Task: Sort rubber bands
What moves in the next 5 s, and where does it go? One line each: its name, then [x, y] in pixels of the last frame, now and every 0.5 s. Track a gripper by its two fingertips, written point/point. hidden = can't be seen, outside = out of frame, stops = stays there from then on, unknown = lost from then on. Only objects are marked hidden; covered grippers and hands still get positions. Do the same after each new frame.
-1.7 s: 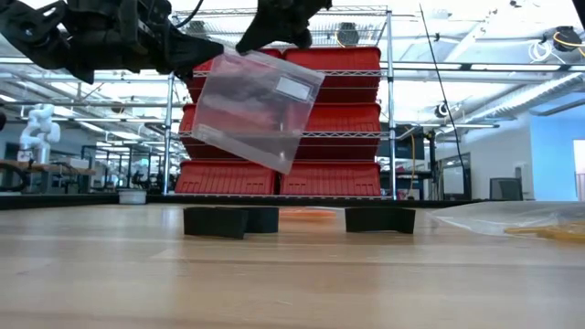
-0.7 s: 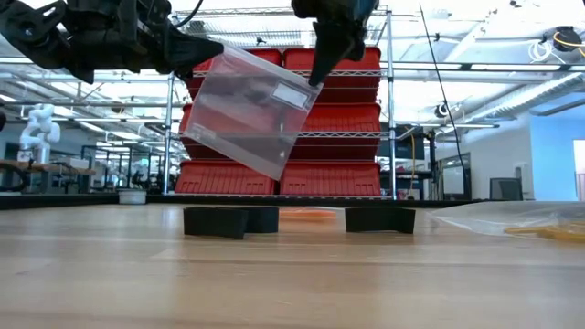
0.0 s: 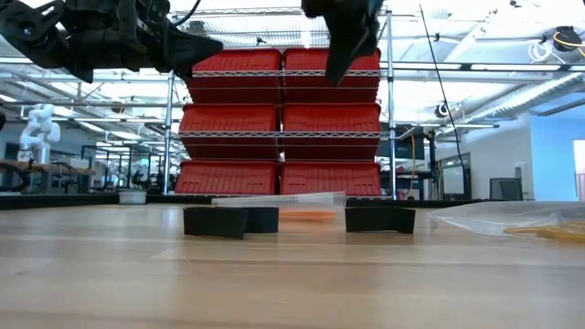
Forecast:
clear zip bag with white label: [279, 201] [279, 201] [279, 202] [275, 195] [272, 194] [271, 199] [266, 199] [267, 178] [273, 134] [277, 106] [276, 110]
robot's left gripper: [224, 49]/[224, 49] [223, 59]/[223, 59] [223, 68]/[223, 68] [224, 70]/[224, 69] [226, 73]/[226, 72] [226, 75]/[225, 74] [225, 75]/[225, 75] [225, 76]/[225, 76] [222, 64]/[219, 60] [229, 72]/[222, 54] [246, 79]/[241, 63]
robot's right gripper: [328, 81]/[332, 87] [322, 122]/[327, 127] [314, 176]/[319, 182] [309, 190]/[309, 190] [303, 181]/[305, 181] [299, 177]/[307, 186] [294, 211]/[299, 214] [291, 155]/[292, 155] [308, 73]/[308, 73] [309, 53]/[309, 53] [310, 56]/[310, 56]

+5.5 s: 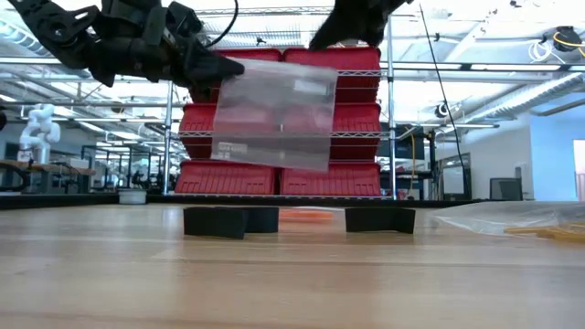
clear zip bag with white label: [275, 114] [276, 119] [276, 122] [275, 125] [271, 130] [271, 130] [263, 133] [262, 136] [263, 136] [251, 136] [255, 135]
robot's left gripper: [244, 71]/[244, 71] [244, 74]/[244, 74] [243, 76]/[243, 76] [243, 79]/[243, 79] [242, 82]/[242, 82] stops
robot's right gripper: [309, 48]/[310, 50] [291, 55]/[291, 55] [292, 75]/[292, 75] [280, 51]/[280, 51] [274, 92]/[274, 92] [276, 75]/[276, 75] [273, 79]/[273, 79] [262, 89]/[266, 93] [257, 107]/[257, 107] [242, 115]/[246, 118] [250, 87]/[258, 94]

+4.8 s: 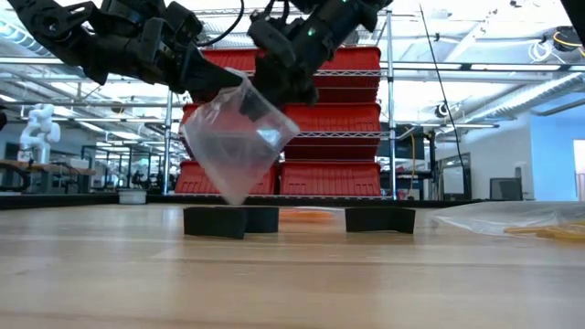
clear zip bag with white label: [240, 136] [259, 136] [266, 137] stops
wide black rubber band: [380, 220] [380, 220] [380, 220] [380, 217] [315, 130] [270, 72] [268, 75] [266, 79] [270, 97] [272, 133] [277, 156]
robot's right gripper: [241, 111]/[250, 117] [274, 56]/[278, 66] [365, 129]/[358, 136] [387, 234]/[375, 230] [309, 110]/[309, 110] [271, 78]/[271, 78] [270, 90]/[270, 90] [269, 85]/[269, 85] [273, 102]/[273, 102] [271, 97]/[277, 100] [277, 77]/[279, 100]

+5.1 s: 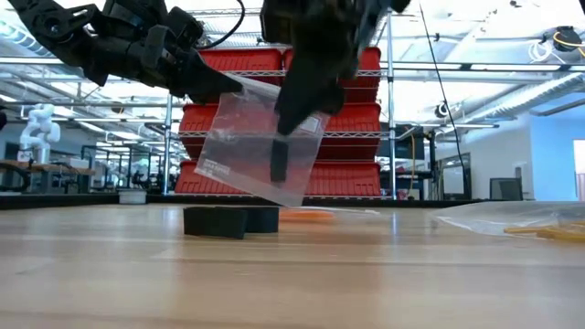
clear zip bag with white label: [264, 140] [264, 141] [263, 142] [264, 143] [264, 143] [259, 145] [248, 145] [261, 143] [260, 143] [257, 144] [254, 144]
wide black rubber band: [279, 161] hidden hidden [279, 181] [279, 185] [271, 186] [253, 185] [275, 186] [273, 186] [270, 186] [264, 186]
wide black rubber band: [248, 219] [248, 219] [248, 219] [231, 154] [269, 69] [277, 99] [260, 101] [264, 94] [264, 94] [263, 98] [261, 106]
wide black rubber band: [216, 223] [216, 223] [216, 223] [192, 221] stops
robot's right gripper: [279, 111]/[281, 131] [261, 178]/[261, 182] [249, 215]/[250, 216] [232, 152]/[232, 152] [268, 67]/[268, 67] [276, 96]/[276, 96] [258, 98]/[259, 98] [254, 81]/[258, 83] [289, 82]/[289, 82] [277, 89]/[277, 89] [268, 99]/[268, 99]

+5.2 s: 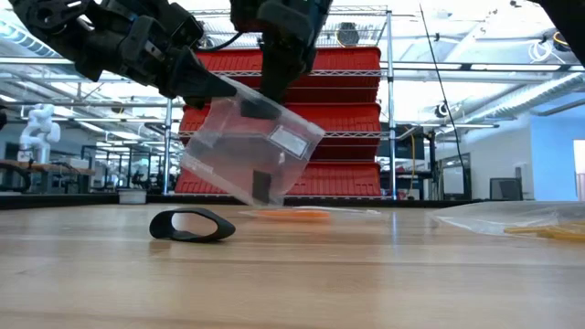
clear zip bag with white label: [252, 144] [256, 144] [259, 144] [260, 143] [257, 141] [255, 138] [261, 138] stops
wide black rubber band: [261, 186] [267, 186] [273, 186] [274, 186] [273, 183] [274, 178] [277, 181] [280, 183] stops
wide black rubber band: [261, 110] [263, 111] [266, 113] [267, 113] [264, 111] [260, 121] [258, 152] [257, 170] hidden hidden hidden
robot's right gripper: [263, 108]/[263, 108] [253, 102]/[253, 102] [266, 44]/[269, 48] [326, 112]/[328, 111] [310, 147]/[315, 145] [292, 113]/[292, 113] [313, 89]/[315, 89] [257, 98]/[266, 120] [197, 203]/[217, 216] [208, 223]/[210, 223] [235, 99]/[235, 99]

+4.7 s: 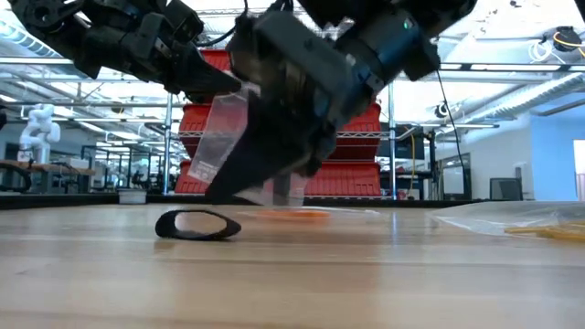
wide black rubber band: hidden [257, 171] [257, 171] hidden [257, 176] [257, 176] [256, 177] [258, 180] stops
wide black rubber band: [197, 225] [197, 224] [197, 224] [207, 187] [223, 125] [262, 100] [274, 95] [274, 97] [274, 97] [271, 102] [267, 111]
robot's right gripper: [212, 196]/[213, 196] [243, 54]/[243, 55] [179, 152]/[197, 167] [177, 220]/[196, 225] [210, 121]/[210, 122] [279, 66]/[279, 66] [269, 94]/[269, 94] [251, 75]/[256, 74] [265, 78]/[268, 77] [277, 95]/[277, 95] [262, 109]/[263, 109]

